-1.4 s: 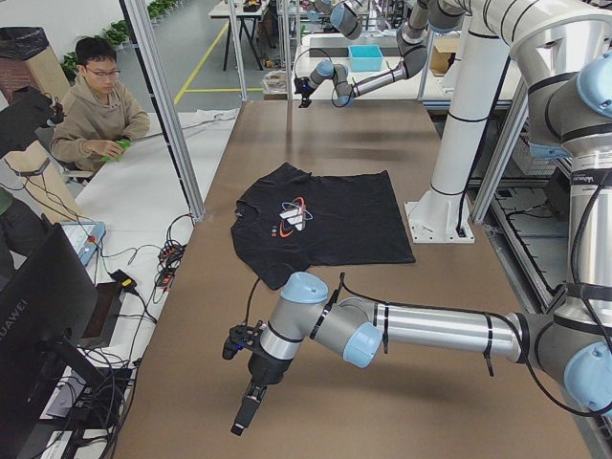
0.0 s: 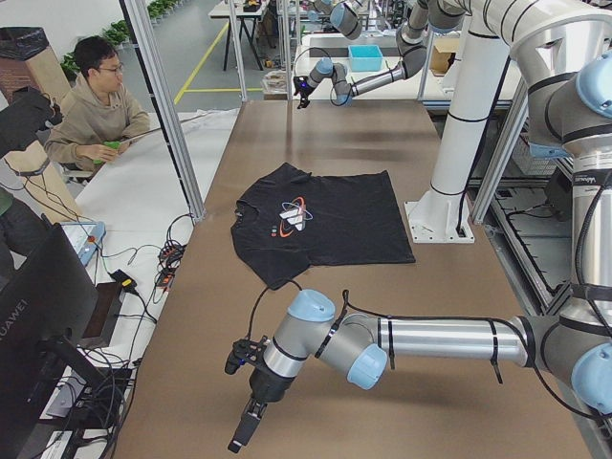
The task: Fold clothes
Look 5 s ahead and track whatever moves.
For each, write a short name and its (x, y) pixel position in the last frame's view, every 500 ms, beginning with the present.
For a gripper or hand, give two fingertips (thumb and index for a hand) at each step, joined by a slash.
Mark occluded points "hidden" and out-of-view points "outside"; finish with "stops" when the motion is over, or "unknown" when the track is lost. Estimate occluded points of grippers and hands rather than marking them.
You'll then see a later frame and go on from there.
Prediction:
green-handled reacher tool: (156, 132) (161, 134) (166, 137) stops
left gripper: (232, 451)/(234, 447) (234, 445)/(236, 441) (236, 439)/(237, 435) (235, 435)/(237, 430) (234, 434)/(236, 429) (234, 434)/(236, 429) (233, 433)/(235, 428) (232, 430)/(234, 425) (231, 425)/(233, 421) (231, 424)/(233, 419) (237, 404)/(239, 399)
right gripper: (297, 109)/(304, 108) (293, 131)/(298, 130) (289, 153)/(291, 151) (288, 163)/(289, 161) (285, 165)/(286, 164) (284, 165)/(285, 164) (288, 161)/(289, 160) (293, 162)/(294, 161) (295, 176)/(296, 175) (290, 181)/(291, 180) (288, 185)/(288, 184)
hand on the left: (113, 148)/(118, 153) (118, 145)/(122, 150) (122, 142)/(126, 147) (126, 120)/(130, 127) (127, 114)/(132, 120) (128, 117)/(133, 121) (128, 117)/(132, 122) (127, 117)/(132, 122) outside outside (127, 115)/(132, 120)
hand on the right: (121, 143)/(117, 151) (122, 142)/(117, 149) (123, 141)/(118, 147) (110, 131)/(104, 133) outside outside outside outside outside outside outside

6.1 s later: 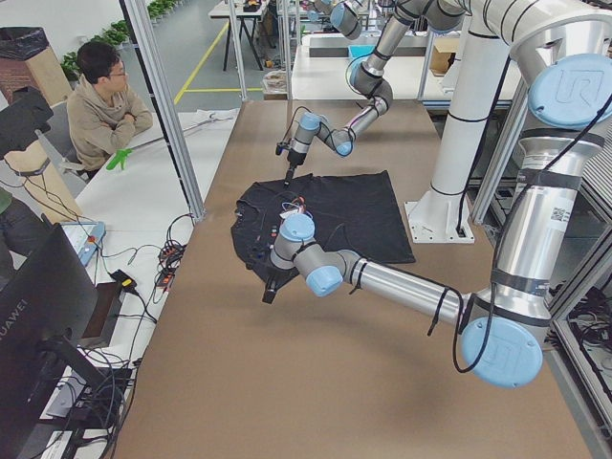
left gripper: (267, 303)/(268, 298) (270, 299)/(271, 294) (272, 295)/(273, 290) (274, 293)/(274, 289) (274, 292)/(274, 289) (274, 292)/(274, 290) (277, 272)/(278, 270) (281, 253)/(282, 251) (286, 234)/(287, 232) stops

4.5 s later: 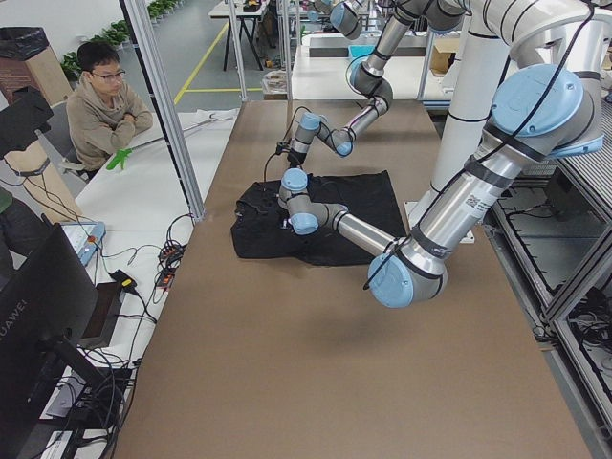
left gripper: (284, 229)/(285, 227) (286, 231)/(287, 229) (288, 233)/(288, 231) (292, 234)/(291, 230) (296, 232)/(294, 229) (308, 230)/(306, 227) (321, 228)/(318, 225) (333, 226)/(330, 223) stops
right gripper: (286, 186)/(287, 185) (286, 186)/(287, 185) (286, 186)/(287, 185) (286, 186)/(287, 185) (286, 186)/(287, 185) (309, 180)/(311, 179) (335, 173)/(337, 173) (360, 167)/(363, 167) (369, 167)/(373, 168) (375, 168)/(378, 169) (379, 170)/(382, 171)

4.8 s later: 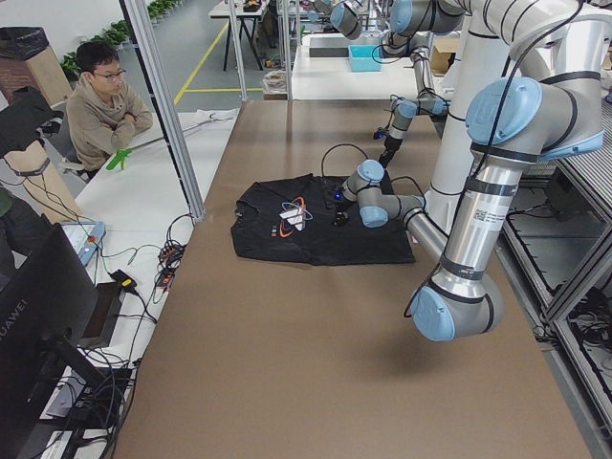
left gripper: (336, 227)/(332, 224) (336, 227)/(332, 224) (339, 230)/(335, 227) (344, 236)/(340, 233) (370, 246)/(365, 242) (406, 257)/(401, 253) (418, 262)/(412, 259) (420, 266)/(414, 263) (421, 266)/(415, 263) (417, 260)/(414, 258) (414, 254)/(412, 253)

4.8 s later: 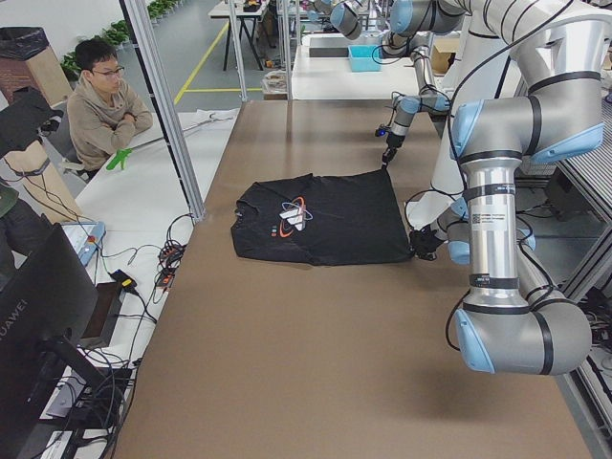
black printed T-shirt: (319, 220) (322, 220) (323, 221) (313, 220) (303, 219) (298, 219) (293, 219) (289, 219) (286, 220) stops
left gripper: (415, 256)/(413, 255) (413, 251)/(412, 250) (409, 246)/(407, 245) (376, 237)/(374, 236) (345, 230)/(343, 229) (325, 232)/(323, 231) (306, 233)/(304, 232) (286, 242)/(284, 241) (266, 250)/(265, 249) (256, 258)/(254, 257) (252, 266)/(248, 263)
right gripper: (383, 168)/(385, 169) (385, 163)/(387, 164) (384, 158)/(386, 158) (356, 149)/(358, 149) (331, 141)/(333, 141) (312, 138)/(314, 138) (294, 136)/(296, 136) (283, 149)/(285, 149) (271, 162)/(273, 162) (266, 168)/(269, 169) (266, 170)/(270, 172)

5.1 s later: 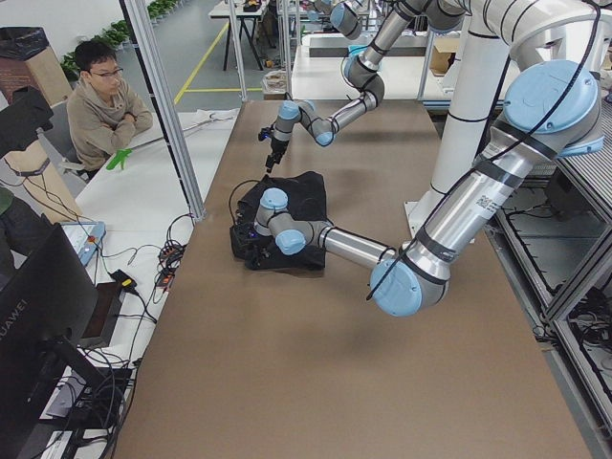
black printed T-shirt: (283, 223) (283, 223) (283, 223) (283, 223) (283, 223) (289, 220) (303, 214) (320, 210) (336, 207) stops
left gripper: (251, 268)/(247, 265) (250, 265)/(247, 263) (250, 263)/(247, 261) (250, 262)/(247, 261) (250, 262)/(248, 260) (251, 260)/(248, 258) (254, 256)/(250, 254) (257, 251)/(251, 250) (261, 247)/(255, 247) (283, 249)/(276, 248) (304, 251)/(298, 249)
right gripper: (266, 171)/(270, 173) (297, 170)/(301, 171) (312, 171)/(316, 171) (315, 173)/(317, 174) (317, 176)/(319, 176) (327, 171)/(329, 171) (347, 159)/(349, 159) (367, 159)/(370, 159) (382, 162)/(387, 162) (365, 165)/(371, 166) (347, 169)/(354, 169)

